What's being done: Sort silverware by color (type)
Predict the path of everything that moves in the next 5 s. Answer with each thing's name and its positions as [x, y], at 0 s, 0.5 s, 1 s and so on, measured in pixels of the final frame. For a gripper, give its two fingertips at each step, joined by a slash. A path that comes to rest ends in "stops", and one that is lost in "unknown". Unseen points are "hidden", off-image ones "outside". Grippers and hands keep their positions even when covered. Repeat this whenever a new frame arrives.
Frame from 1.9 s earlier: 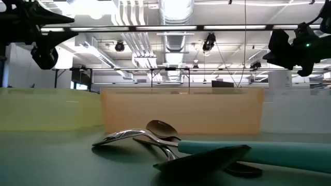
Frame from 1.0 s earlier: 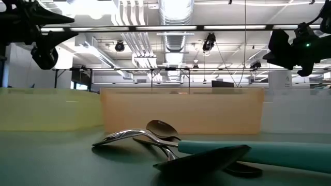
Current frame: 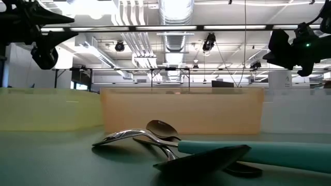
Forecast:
robot's right gripper: [261, 65]/[265, 67] [262, 65]/[266, 67] [262, 66]/[266, 66] [262, 66]/[266, 65] [262, 63]/[266, 66] [259, 54]/[261, 59] [250, 60]/[254, 64] [268, 80]/[273, 80] [278, 101]/[285, 101] [255, 113]/[262, 114] [260, 129]/[266, 129]

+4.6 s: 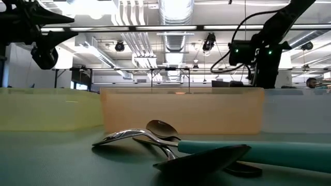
teal-handled spoon: [228, 150] [228, 150] [228, 150] [228, 150] [228, 150] [228, 150] [228, 150] [228, 150] [227, 149] [227, 147] [203, 107]
small bronze spoon: [195, 147] [195, 147] [195, 147] [195, 147] [195, 147] [195, 147] [195, 147] [195, 147] [193, 146] [183, 142] [175, 141]
silver metal spoon: hidden hidden hidden [236, 72] [304, 84] hidden hidden hidden hidden hidden hidden
robot's left gripper: [77, 31]/[73, 21] [77, 31]/[73, 21] [76, 43]/[74, 33] [76, 47]/[74, 38] [77, 51]/[74, 42] [77, 64]/[75, 56] [77, 63]/[75, 55] [76, 42]/[73, 32] stops
robot's right gripper: [254, 117]/[261, 118] [262, 130]/[267, 130] [243, 104]/[246, 104] [232, 65]/[234, 67] [307, 88]/[309, 89] [290, 79]/[301, 83] [257, 20]/[261, 38] [281, 79]/[278, 92] [273, 152]/[264, 155] outside [220, 31]/[221, 39]

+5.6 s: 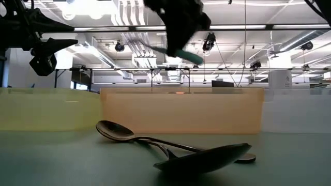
small bronze spoon: [165, 142] [165, 142] [165, 142] [165, 142] [160, 141] [148, 138] [128, 116] [97, 64] [84, 50] [97, 38] [104, 29]
large silver spoon: [191, 157] [191, 157] [191, 157] [191, 157] [188, 158] [180, 160] [175, 161] stops
robot's left gripper: [76, 41]/[73, 31] [76, 41]/[73, 31] [76, 41]/[73, 31] [76, 41]/[73, 31] [76, 41]/[73, 31] [76, 39]/[73, 29] [75, 36]/[71, 25] [68, 32]/[63, 19] [64, 14]/[58, 1] [76, 29]/[76, 25] [82, 35]/[81, 21]
robot's right gripper: [176, 60]/[178, 60] [194, 77]/[202, 76] [173, 55]/[191, 67] [181, 138]/[201, 136] [179, 163]/[195, 156] [189, 166]/[190, 165] [136, 112]/[137, 112] [109, 70]/[109, 70] [93, 57]/[94, 57] [126, 39]/[126, 39] [109, 35]/[110, 36]

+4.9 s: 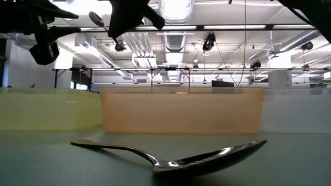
small bronze spoon: [107, 30] [98, 26] [87, 22] [84, 22] [84, 21] [61, 36] [37, 52] [16, 65] hidden hidden hidden
robot's left gripper: [80, 29]/[78, 19] [86, 26]/[84, 9] [87, 27]/[86, 17] [87, 22]/[86, 19] [87, 20]/[86, 19] [86, 27]/[86, 27] [50, 68]/[50, 68] [24, 67]/[24, 67] [30, 73]/[28, 71] [46, 47]/[41, 39] [58, 25]/[53, 17]
robot's right gripper: [113, 38]/[113, 38] [103, 32]/[104, 32] [92, 29]/[92, 29] [89, 28]/[90, 28] [89, 28]/[90, 28] [115, 23]/[120, 26] [184, 15]/[191, 21] [244, 20]/[249, 26] outside outside outside

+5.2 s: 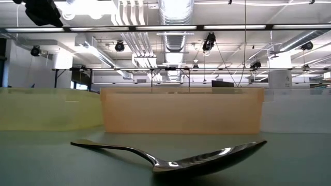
large silver spoon: [173, 161] [173, 161] [173, 161] [162, 163] stops
teal-handled spoon: hidden hidden hidden [309, 36] [205, 40] hidden hidden hidden hidden hidden hidden
robot's left gripper: [61, 26]/[56, 18] [61, 27]/[56, 19] [63, 27]/[58, 20] [64, 27]/[60, 20] [69, 29]/[66, 22] [66, 30]/[63, 23] [18, 52]/[11, 42] outside outside outside outside
robot's right gripper: outside outside outside outside [198, 44]/[200, 45] [196, 80]/[200, 82] [201, 66]/[210, 74] [227, 57]/[231, 66] [272, 61]/[265, 68] [275, 63]/[266, 69] [266, 64]/[259, 69]

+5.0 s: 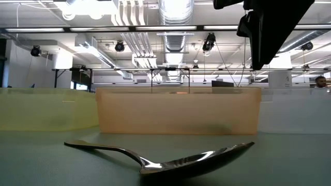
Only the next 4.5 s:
slender dark metal utensil: hidden hidden hidden [10, 124] [26, 82] [36, 54] hidden hidden hidden hidden
robot's left gripper: outside outside outside outside outside [35, 77]/[35, 77] [40, 69]/[39, 65] outside outside outside
robot's right gripper: [266, 64]/[259, 69] [264, 64]/[259, 69] [264, 64]/[258, 69] [264, 64]/[259, 69] [257, 66]/[252, 70] [233, 73]/[233, 75] [227, 74]/[230, 77] stops

